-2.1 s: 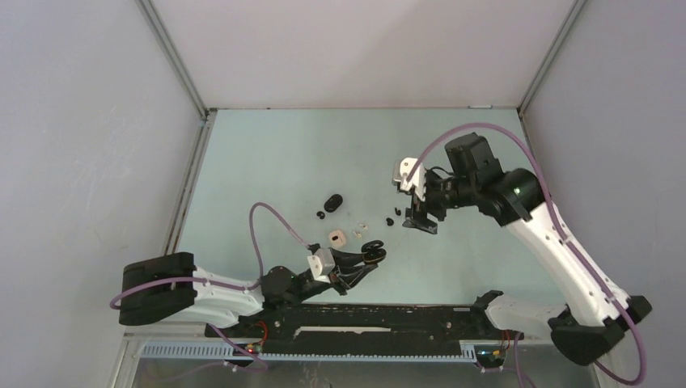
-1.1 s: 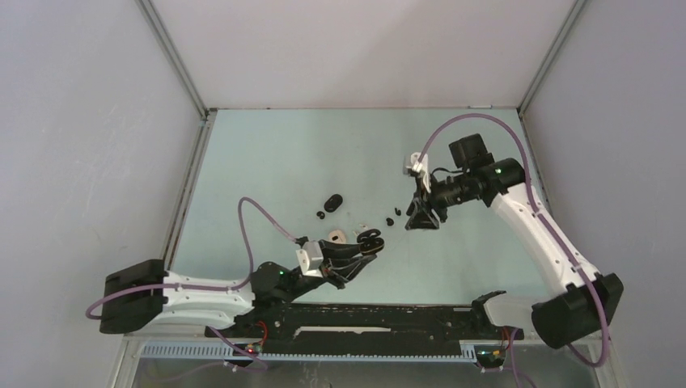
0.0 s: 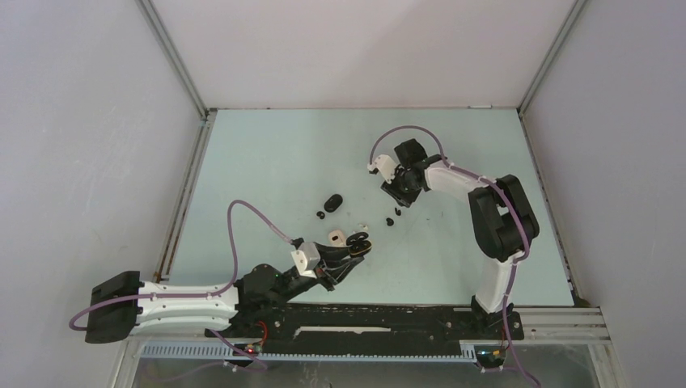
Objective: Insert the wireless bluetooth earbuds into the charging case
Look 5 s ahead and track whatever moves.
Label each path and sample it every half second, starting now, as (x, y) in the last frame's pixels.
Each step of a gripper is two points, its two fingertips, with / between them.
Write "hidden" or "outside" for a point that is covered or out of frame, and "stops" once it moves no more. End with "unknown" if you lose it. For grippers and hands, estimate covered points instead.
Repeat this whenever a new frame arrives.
black earbud 1: (398, 211) (394, 216) (390, 226) (388, 236) (388, 239) (389, 240) hidden hidden hidden hidden hidden
robot's right gripper: (400, 204)/(404, 198) (397, 215)/(399, 208) (391, 226)/(394, 216) (388, 238)/(388, 227) (387, 246)/(385, 235) (383, 240)/(384, 234) (382, 246)/(384, 239) stops

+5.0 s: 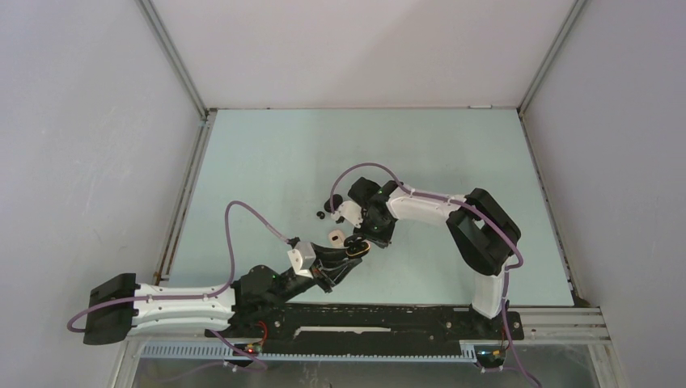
open black charging case: (357, 244) (358, 245) (358, 246) (359, 246) (368, 245) (376, 240) (377, 232) stops
robot's left gripper: (358, 252)/(361, 257) (358, 252)/(361, 257) (359, 253)/(362, 258) (360, 254)/(363, 259) (366, 258)/(369, 263) (379, 247)/(382, 253) (382, 236)/(386, 242) stops
robot's right gripper: (381, 247)/(383, 241) (382, 247)/(383, 241) (383, 245)/(384, 241) (389, 243)/(390, 239) (392, 201)/(392, 198) (381, 216)/(382, 212) (372, 219)/(373, 215) (373, 225)/(373, 221) (370, 228)/(370, 224) stops

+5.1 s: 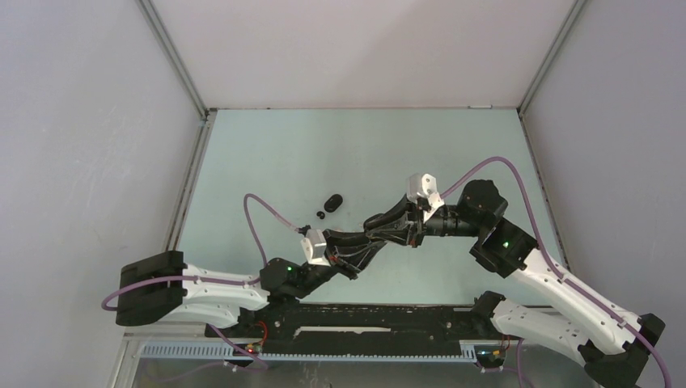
open black charging case: (376, 228) (375, 228) (375, 228) (376, 228) (376, 228) (378, 230) (379, 230) (380, 231) (378, 231) (361, 227) (338, 223)
robot's left gripper: (382, 234)/(385, 239) (381, 233)/(385, 239) (381, 233)/(385, 239) (381, 233)/(384, 239) (383, 234)/(386, 240) (383, 235)/(386, 240) (384, 235)/(387, 241) (387, 240)/(390, 246) (385, 238)/(389, 243) (363, 238)/(367, 242) (340, 231)/(344, 234)
robot's right gripper: (365, 230)/(366, 226) (365, 230)/(365, 226) (366, 230)/(366, 226) (368, 230)/(368, 222) (368, 232)/(368, 220) (368, 235)/(368, 222) (368, 235)/(368, 220) (368, 234)/(368, 213) (379, 219)/(381, 199) (410, 223)/(414, 210) (404, 278)/(401, 270)

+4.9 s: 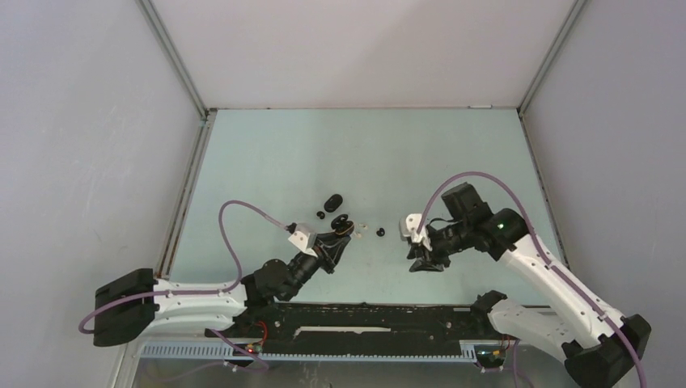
open black charging case: (342, 224) (328, 221) stops
black earbud 1: (363, 303) (363, 303) hidden hidden hidden hidden hidden hidden (403, 253) stops
robot's left gripper: (344, 232)/(348, 235) (331, 228)/(335, 230) (326, 226)/(330, 228) (323, 228)/(328, 230) stops
robot's right gripper: (409, 269)/(407, 259) (394, 297)/(390, 291) (371, 311)/(363, 301) (364, 310)/(356, 300) (363, 308)/(358, 301) (363, 304)/(361, 300) (366, 274)/(365, 271) (393, 248)/(395, 244) (386, 241)/(388, 238) (408, 258)/(407, 252) (398, 252)/(402, 241)

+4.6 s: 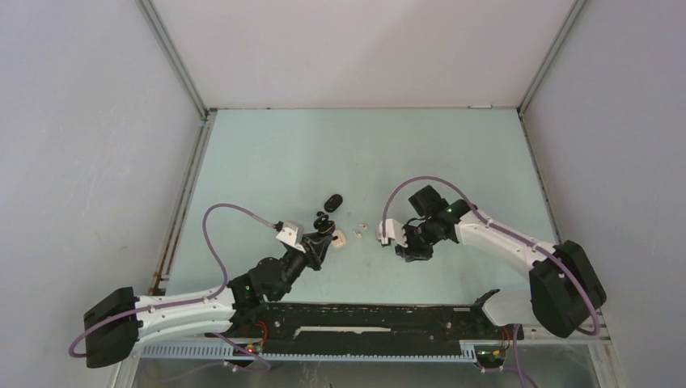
open black charging case: (324, 224) (325, 224) (325, 224) (327, 224) (328, 225) (328, 225) (329, 225) (330, 226) (330, 226) (331, 227) (342, 228)
robot's left gripper: (326, 232)/(330, 234) (327, 232)/(331, 234) (327, 232)/(331, 234) (328, 233)/(333, 235) (330, 233)/(334, 236) (330, 233)/(334, 235) (330, 234)/(335, 236) (331, 234)/(336, 236) (332, 235)/(336, 237) (332, 235)/(336, 238) (338, 240)/(342, 242)
robot's right gripper: (406, 260)/(405, 254) (395, 251)/(400, 240) (398, 252)/(405, 241) (414, 253)/(420, 244) (414, 252)/(418, 246) (414, 250)/(416, 246) (412, 251)/(414, 245) (410, 248)/(412, 242) (410, 248)/(411, 241) (409, 246)/(409, 242) (407, 234)/(407, 230)

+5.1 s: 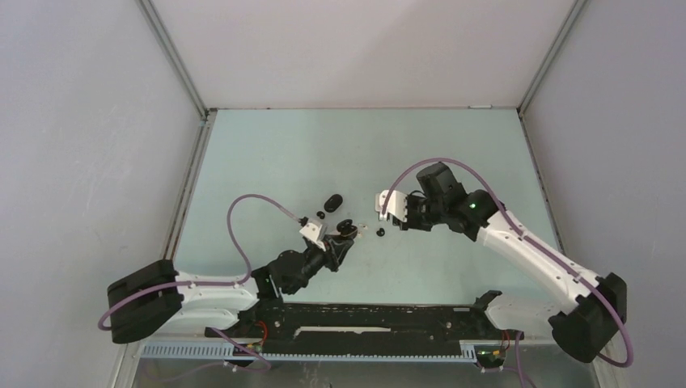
open black charging case: (346, 228) (373, 228) (372, 240) (371, 240) (371, 240) (371, 240) (371, 240) (372, 240) (373, 241) (377, 242) (381, 237)
robot's left gripper: (348, 237)/(352, 239) (377, 235)/(380, 238) (382, 238)/(385, 242) (384, 236)/(387, 239) (384, 236)/(387, 239) (385, 236)/(388, 240) (385, 237)/(388, 240) (385, 237)/(388, 241) (385, 238)/(388, 241) (387, 243)/(390, 247) (388, 243)/(391, 247)
robot's right gripper: (402, 221)/(402, 217) (390, 209)/(390, 204) (381, 211)/(382, 207) (377, 215)/(377, 211) (375, 222)/(375, 217) (374, 222)/(374, 218) (375, 223)/(375, 218) (376, 225)/(376, 221) (377, 228)/(377, 224) (380, 240)/(379, 232) (396, 258)/(388, 227)

